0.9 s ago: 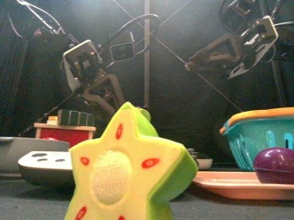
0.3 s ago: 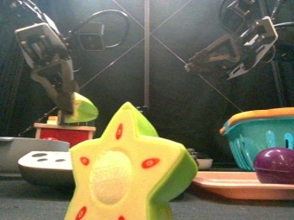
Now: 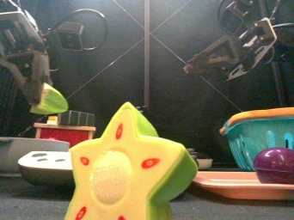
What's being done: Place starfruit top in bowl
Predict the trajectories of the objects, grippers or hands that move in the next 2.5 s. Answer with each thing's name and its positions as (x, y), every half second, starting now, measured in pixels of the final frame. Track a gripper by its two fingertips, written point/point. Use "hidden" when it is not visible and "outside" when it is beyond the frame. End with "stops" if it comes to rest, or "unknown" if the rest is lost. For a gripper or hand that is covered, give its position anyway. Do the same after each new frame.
green toy starfruit top: (50, 101) (10, 115) (17, 121) (21, 125) (24, 128) hidden
left gripper: (35, 106)/(42, 101) (0, 118)/(4, 114) (0, 125)/(10, 119) (7, 127)/(16, 121) (11, 132)/(19, 128) (11, 139)/(19, 136)
right gripper: (185, 68)/(187, 72) (182, 71)/(184, 75) (181, 72)/(182, 76) stops

